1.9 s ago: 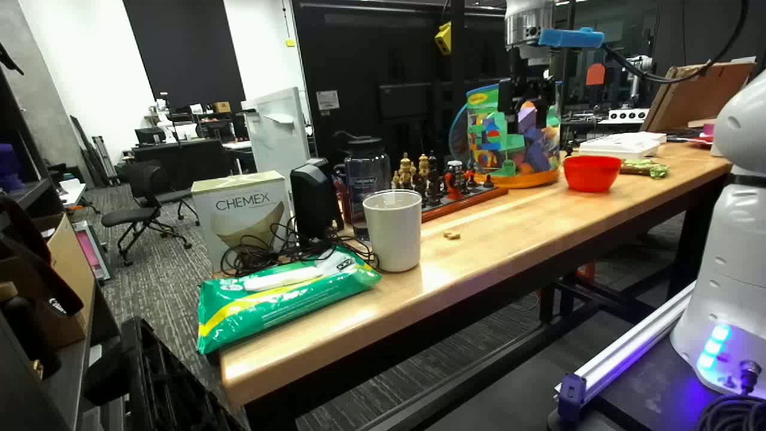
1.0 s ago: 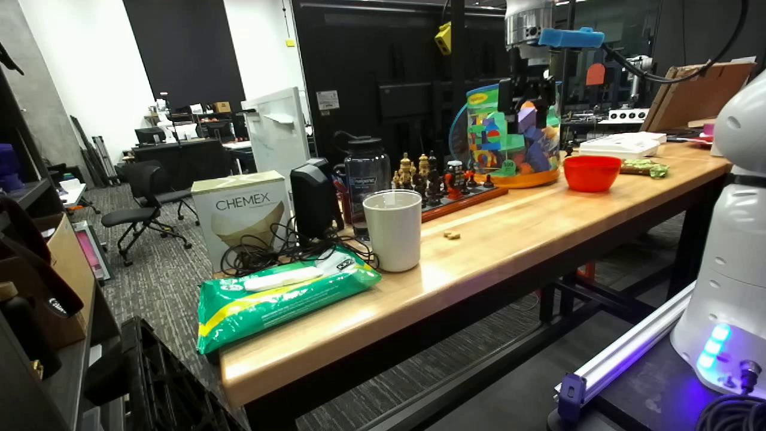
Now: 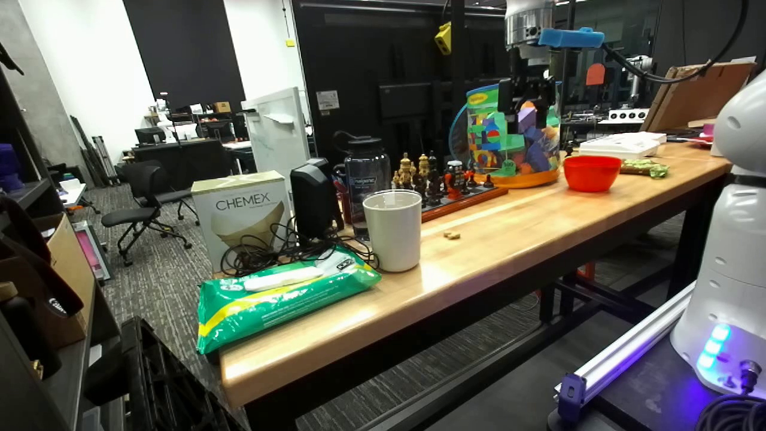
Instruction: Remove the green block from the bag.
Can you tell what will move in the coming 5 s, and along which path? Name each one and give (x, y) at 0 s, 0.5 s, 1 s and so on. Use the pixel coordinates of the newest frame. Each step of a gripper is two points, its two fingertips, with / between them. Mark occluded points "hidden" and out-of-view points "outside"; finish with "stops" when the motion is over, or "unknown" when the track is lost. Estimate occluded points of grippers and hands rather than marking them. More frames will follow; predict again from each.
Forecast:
gripper: (539, 131)/(514, 136) (539, 131)/(514, 136) (539, 131)/(514, 136) (539, 131)/(514, 136) (539, 131)/(514, 136) (537, 130)/(511, 135) (524, 133)/(493, 138) (513, 150)/(478, 154) (505, 170)/(470, 174) (507, 174)/(474, 180) (509, 168)/(479, 176)

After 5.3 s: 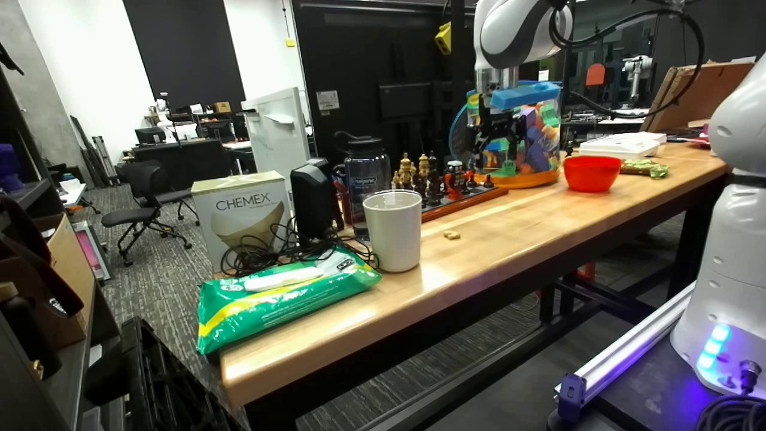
gripper: (511, 162)/(481, 170) (515, 145)/(483, 151) (516, 120)/(482, 122) (518, 95)/(483, 92) (524, 75)/(490, 69) (527, 67)/(496, 60) stops

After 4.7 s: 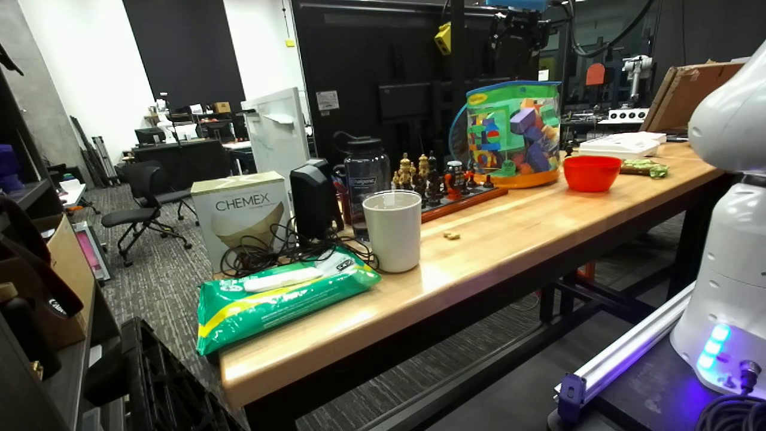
gripper: (527, 66)/(497, 60) (527, 66)/(497, 60) (527, 66)/(497, 60) (527, 66)/(497, 60) (527, 66)/(497, 60) (526, 71)/(497, 65) (522, 79)/(496, 72) (522, 78)/(498, 71) (523, 78)/(500, 72) (525, 77)/(501, 72) (525, 79)/(497, 79)

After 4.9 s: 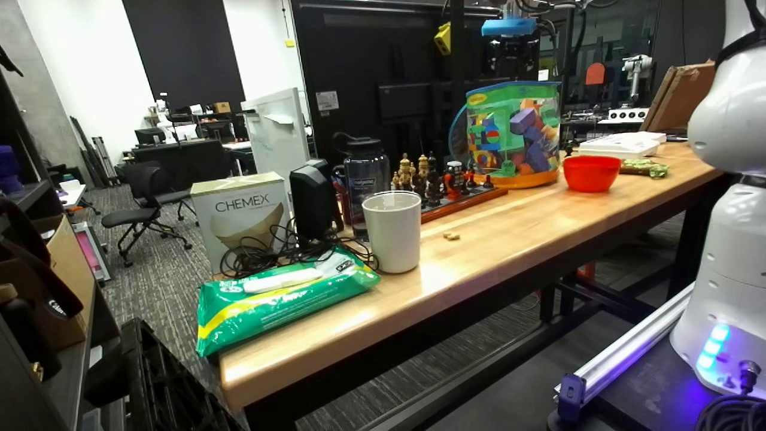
gripper: (525, 78)/(498, 77) (527, 84)/(498, 86) (524, 91)/(495, 95) (523, 95)/(494, 100) (529, 103)/(501, 108) (532, 106)/(507, 110) (527, 104)/(506, 107) (518, 109)/(500, 108) (518, 113)/(508, 112) (518, 111)/(510, 109) (516, 105)/(508, 104)

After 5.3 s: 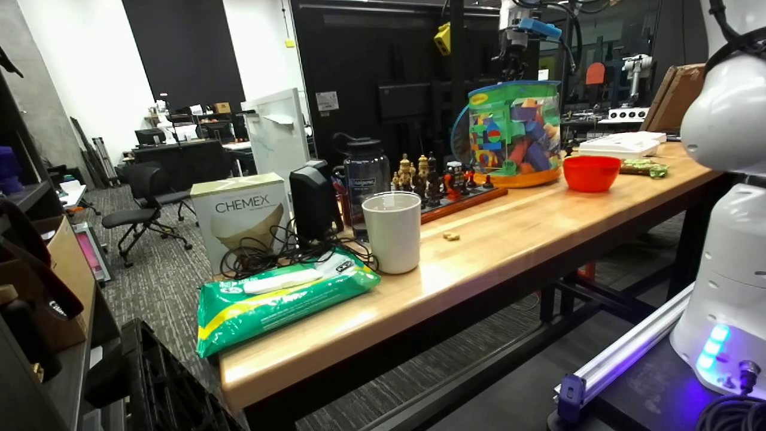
green arch block: (505, 113) (501, 97) (500, 85) (501, 79) (503, 78) (505, 76) (507, 71) (512, 62) (523, 51) (540, 51) (557, 53)
gripper: (512, 98)/(504, 97) (504, 82)/(494, 81) (505, 69)/(495, 68) (507, 63)/(496, 62) (509, 62)/(498, 61) (512, 60)/(500, 59) (517, 55)/(505, 53) (524, 46)/(512, 43) (538, 33)/(526, 29) (559, 35)/(549, 29) (579, 36)/(571, 30)

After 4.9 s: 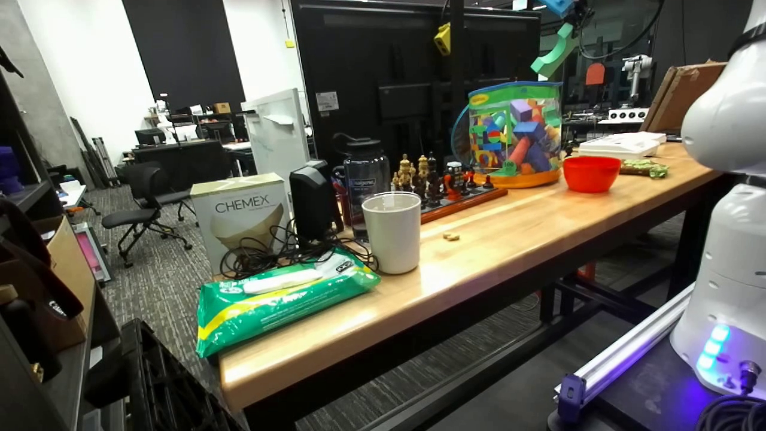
green arch block: (554, 51) (567, 68) (569, 90) (572, 107) (575, 120) (590, 144) (602, 162) stops
gripper: (576, 35)/(568, 29) (589, 55)/(584, 48) (583, 81)/(579, 74) (586, 95)/(583, 88) (589, 105)/(586, 98) (589, 106)/(584, 95) (587, 101)/(581, 88) (582, 85)/(576, 70) (581, 52)/(573, 36) (562, 30)/(548, 14) (539, 25)/(521, 11)

